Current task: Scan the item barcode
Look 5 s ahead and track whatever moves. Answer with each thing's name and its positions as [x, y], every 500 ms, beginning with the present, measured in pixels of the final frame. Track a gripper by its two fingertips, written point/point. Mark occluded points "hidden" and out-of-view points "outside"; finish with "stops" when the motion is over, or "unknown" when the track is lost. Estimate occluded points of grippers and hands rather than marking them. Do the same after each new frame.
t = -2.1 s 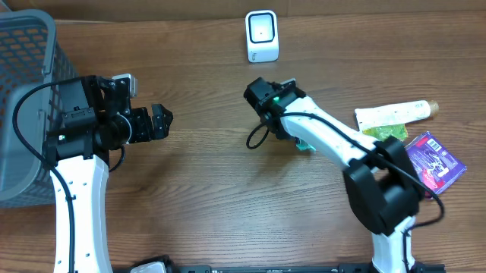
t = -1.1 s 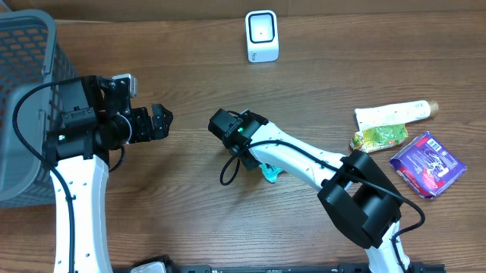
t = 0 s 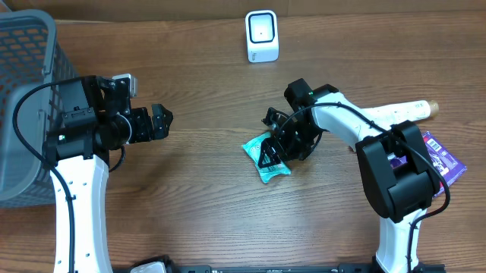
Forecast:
teal packet: [266, 157] [258, 159] [245, 158] [292, 153] [316, 152] hidden [320, 173] [327, 165] [331, 160] stops
robot's right gripper: [264, 171]/[285, 163] [254, 158]/[271, 160] [255, 157]/[255, 157] [298, 152]/[299, 152] [335, 148]/[335, 148] [334, 158]/[338, 156] [299, 177]/[316, 165] [313, 174]/[320, 168] [322, 169]/[335, 155] [287, 145]/[319, 136] [314, 114]/[348, 128]

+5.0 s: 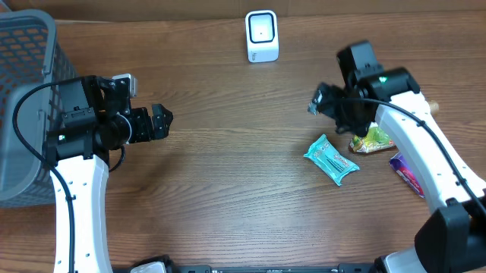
teal packet: [331, 160] [331, 160] [319, 157] [306, 155] [301, 153] [300, 150] [301, 149] [300, 149] [296, 149] [285, 146] [288, 146]
robot's right gripper: [314, 114]/[348, 128] [336, 145]/[360, 163] [340, 160]/[359, 175] [327, 156]/[344, 164] [320, 158]/[320, 158] [323, 148]/[323, 148] [300, 145]/[326, 144] [309, 146]/[330, 151] [306, 153]/[324, 160] [298, 157]/[299, 158] [315, 150]/[315, 150]

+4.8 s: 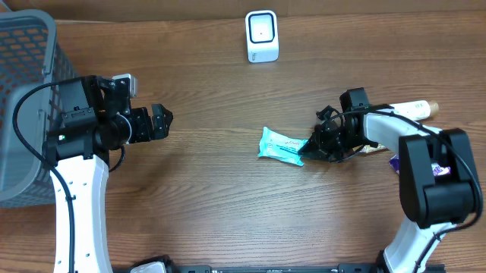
teal packet: [283, 146] [296, 145] [293, 146] [298, 144] [307, 143] [287, 144] [242, 110] [240, 130] [237, 139] [236, 142] [238, 139]
robot's right gripper: [301, 158]/[301, 158] [311, 141]/[311, 141] [272, 148]/[298, 139] [273, 155]/[290, 143] [294, 149]/[295, 148] [279, 144]/[280, 144] [241, 103]/[241, 103] [248, 128]/[249, 128] [272, 133]/[286, 133] [218, 140]/[224, 138] [215, 155]/[217, 155]

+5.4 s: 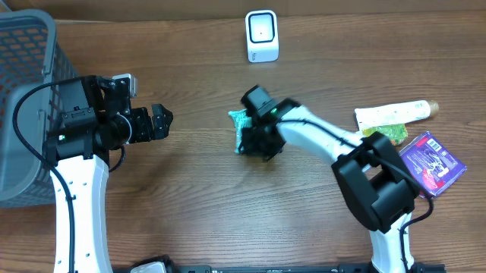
teal packet: [245, 132] [248, 122] [248, 122] [245, 121] [250, 124] [260, 112] [279, 85] [293, 68] [287, 46] [280, 23] [275, 14]
robot's right gripper: [248, 157]/[253, 156] [279, 117]/[294, 116] [256, 125]/[275, 131] [254, 123]/[267, 128] [262, 124]/[262, 124] [275, 99]/[275, 99] [289, 90]/[289, 90] [321, 48]/[321, 48] [287, 18]/[287, 18] [282, 15]/[282, 15] [271, 24]/[271, 24]

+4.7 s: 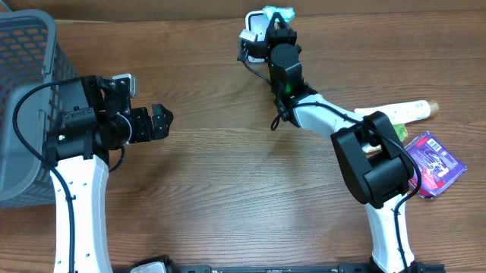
teal packet: [278, 14] [274, 14] [271, 13] [266, 34] [354, 29] [394, 60] [383, 96] [369, 91] [365, 83] stops
robot's right gripper: [276, 18]/[276, 18] [271, 26]/[271, 26] [271, 13]/[271, 13] [266, 30]/[266, 30] [336, 23]/[336, 23] [429, 82]/[429, 82] [396, 115]/[396, 115] [388, 114]/[412, 135] [383, 128]/[424, 147] [387, 135]/[432, 149] [383, 133]/[431, 132]

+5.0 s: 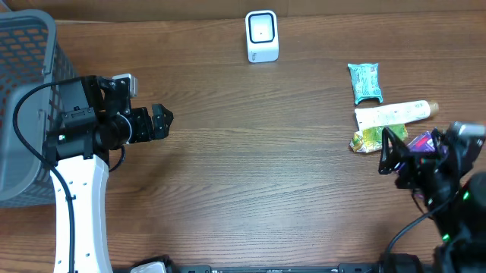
robot's left gripper: [130, 123]/[167, 116] [130, 123]/[167, 116] [130, 123]/[167, 116] [130, 123]/[167, 116] [130, 123]/[167, 116] [136, 124]/[177, 126] [157, 145]/[198, 159] [165, 154]/[202, 172] stops
robot's right gripper: [383, 133]/[431, 132] [364, 149]/[407, 145] [360, 155]/[401, 152] stops

